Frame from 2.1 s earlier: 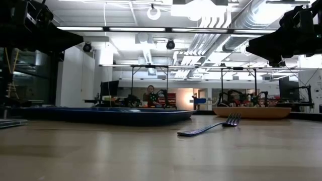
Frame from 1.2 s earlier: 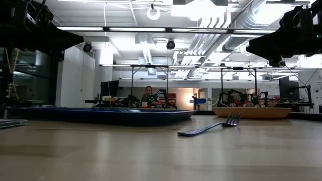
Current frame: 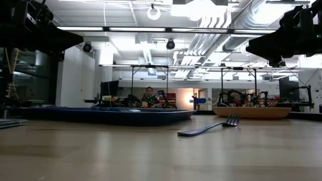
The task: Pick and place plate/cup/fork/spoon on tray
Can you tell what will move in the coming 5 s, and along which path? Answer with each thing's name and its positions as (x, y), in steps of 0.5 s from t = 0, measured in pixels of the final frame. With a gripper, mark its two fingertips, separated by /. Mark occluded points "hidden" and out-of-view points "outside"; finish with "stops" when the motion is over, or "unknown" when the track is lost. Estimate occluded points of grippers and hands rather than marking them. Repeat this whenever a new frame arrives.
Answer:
blue tray: (103, 116) (103, 116) (103, 116) (103, 116) (103, 116) (103, 116) (103, 116) (105, 116) (109, 116) (112, 117) (112, 117)
robot's left gripper: (83, 40)/(83, 40) (83, 40)/(83, 40) (83, 40)/(83, 40) (83, 40)/(83, 40) (83, 40)/(83, 40) (86, 17)/(86, 17) (116, 62)/(116, 62) (145, 102)/(145, 102) (170, 119)/(170, 119) (196, 91)/(196, 91) (177, 107)/(177, 107)

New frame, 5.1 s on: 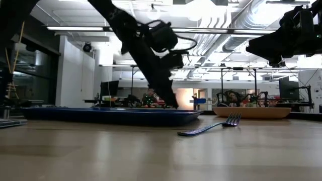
blue tray: (112, 117) (108, 118) (108, 118) (110, 118) (121, 118) (140, 118) (147, 118) (147, 118) (147, 118) (146, 118) (141, 117)
metal fork: (210, 126) (210, 126) (210, 126) (210, 126) (216, 127) (229, 128) (235, 128) stops
robot's left gripper: (174, 107)/(174, 107) (145, 115)/(145, 115) (95, 102)/(95, 102) (65, 113)/(65, 113) (109, 126)/(109, 126) (118, 120)/(118, 120) (139, 66)/(139, 66) (134, 4)/(134, 4) outside stops
robot's right gripper: (248, 44)/(246, 50) (248, 44)/(246, 50) (248, 44)/(246, 50) (248, 44)/(246, 50) (248, 44)/(246, 50) (248, 44)/(246, 50) (248, 44)/(246, 50) (248, 33)/(246, 41) (241, 5)/(238, 15) (221, 77)/(226, 82) (242, 109)/(243, 109)

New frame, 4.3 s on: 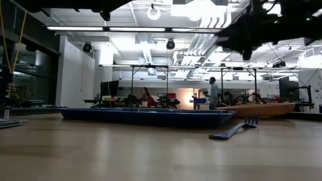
blue tray: (147, 118) (143, 117) (138, 117) (135, 117) (135, 117) (135, 117) (131, 117) (128, 114) stops
robot's left gripper: outside outside (133, 1)/(133, 1) (118, 53)/(118, 53) (101, 93)/(101, 93) (89, 112)/(89, 112) (83, 114)/(83, 114) (76, 117)/(76, 117) (75, 115)/(75, 115) (82, 105)/(82, 105) (127, 45)/(127, 45)
robot's right gripper: (213, 40)/(214, 47) (242, 101)/(242, 101) (237, 116)/(237, 116) (217, 104)/(217, 104) (220, 98)/(220, 98) (232, 111)/(232, 111) (221, 120)/(221, 120) (212, 112)/(212, 112) (208, 108)/(208, 108) (216, 92)/(216, 92) (222, 90)/(226, 91)

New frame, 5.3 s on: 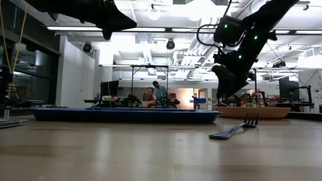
orange plate: (252, 113) (252, 113) (253, 112) (219, 83) (181, 95) (150, 105) (150, 107) stops
robot's left gripper: (136, 26)/(136, 26) (135, 3)/(135, 3) outside outside outside outside outside (117, 1)/(117, 1) outside (121, 5)/(121, 5) (121, 4)/(121, 4)
robot's right gripper: (218, 98)/(226, 98) (219, 113)/(227, 111) (224, 112)/(225, 112) (196, 77)/(196, 77) (151, 94)/(151, 94) (138, 103)/(138, 103) (136, 104)/(138, 103) (166, 89)/(169, 85) (200, 55)/(204, 61) (203, 32)/(202, 45) outside

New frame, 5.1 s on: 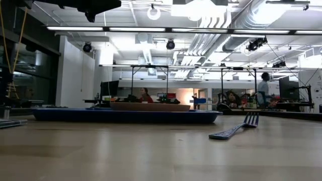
orange plate: (150, 108) (150, 108) (150, 108) (150, 108) (150, 108) (150, 108) (150, 108) (150, 108) (137, 108) stops
clear faceted cup: hidden hidden hidden hidden hidden hidden hidden (194, 89) (187, 94) (186, 80) (185, 93)
robot's right gripper: outside outside outside outside outside (239, 8)/(239, 8) (201, 63)/(201, 63) (203, 83)/(203, 83) (195, 88)/(195, 88) (195, 73)/(195, 73) (192, 85)/(192, 85)

